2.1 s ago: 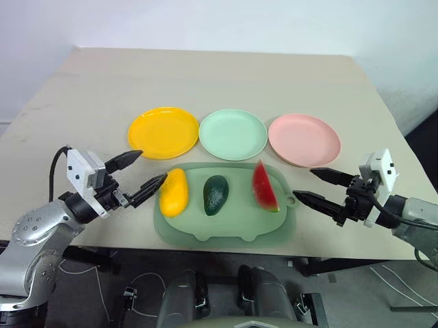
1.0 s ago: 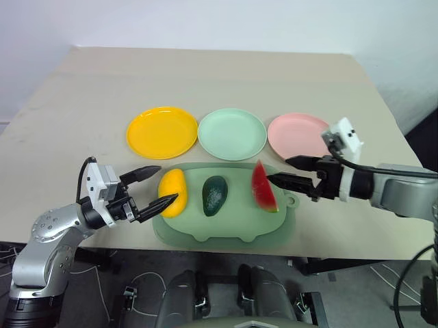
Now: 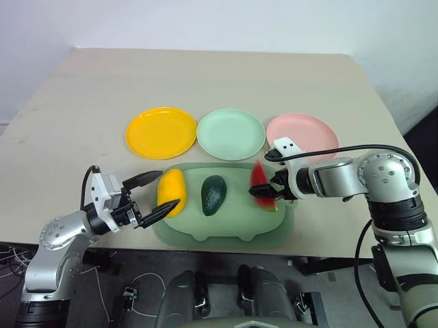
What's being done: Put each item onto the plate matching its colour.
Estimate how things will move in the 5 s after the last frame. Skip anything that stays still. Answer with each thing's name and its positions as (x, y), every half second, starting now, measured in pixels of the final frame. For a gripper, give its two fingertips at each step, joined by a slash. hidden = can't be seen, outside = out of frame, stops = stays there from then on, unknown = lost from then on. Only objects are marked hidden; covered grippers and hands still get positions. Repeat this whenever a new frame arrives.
red watermelon slice: (264, 189) (273, 177) (296, 130) (300, 127) (299, 132) stops
dark green avocado: (215, 195) (215, 195) (214, 195) (209, 195) (209, 195) (209, 195) (209, 195) (209, 193) (211, 184) (213, 174) (230, 135)
left gripper: (164, 172)/(180, 200) (163, 170)/(181, 200) (159, 159)/(178, 187) (161, 162)/(179, 190) (159, 165)/(178, 192) (159, 163)/(178, 191) (158, 162)/(177, 189) (158, 158)/(178, 185) (156, 159)/(176, 186) (154, 161)/(174, 188) (151, 162)/(171, 187)
right gripper: (269, 180)/(248, 191) (272, 171)/(260, 180) (291, 129)/(282, 134) (296, 126)/(288, 131) (293, 130)/(284, 135) (274, 131)/(268, 135) (224, 167)/(219, 171) (208, 176)/(203, 180) (207, 174)/(202, 178) (206, 171)/(202, 176) (223, 133)/(218, 138)

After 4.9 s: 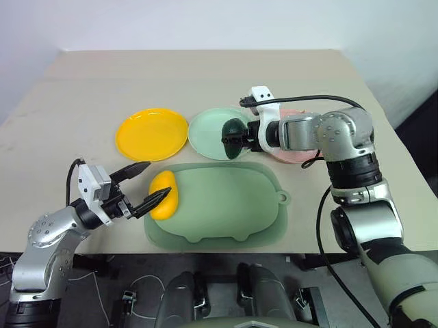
dark green avocado: (233, 138) (221, 131) (217, 135) (216, 137) (218, 137) (224, 137) stops
yellow mango: (166, 195) (166, 195) (166, 195) (166, 195) (167, 195) (172, 193) (172, 193) (174, 191) (169, 173) (162, 151) (155, 129)
left gripper: (151, 163)/(171, 187) (150, 158)/(173, 182) (152, 151)/(176, 176) (142, 155)/(169, 176) (134, 168)/(161, 186) (139, 173)/(166, 190) (158, 174)/(185, 187) (166, 180)/(192, 185) (160, 165)/(184, 168) (153, 146)/(175, 147) (145, 128)/(166, 126)
right gripper: (226, 136)/(221, 140) (221, 125)/(214, 132) (234, 117)/(218, 131) (239, 128)/(220, 147) (244, 145)/(228, 169) (250, 156)/(236, 184) (253, 161)/(239, 190) (252, 156)/(237, 186) (249, 154)/(233, 183) (245, 152)/(230, 180) (242, 149)/(227, 178)

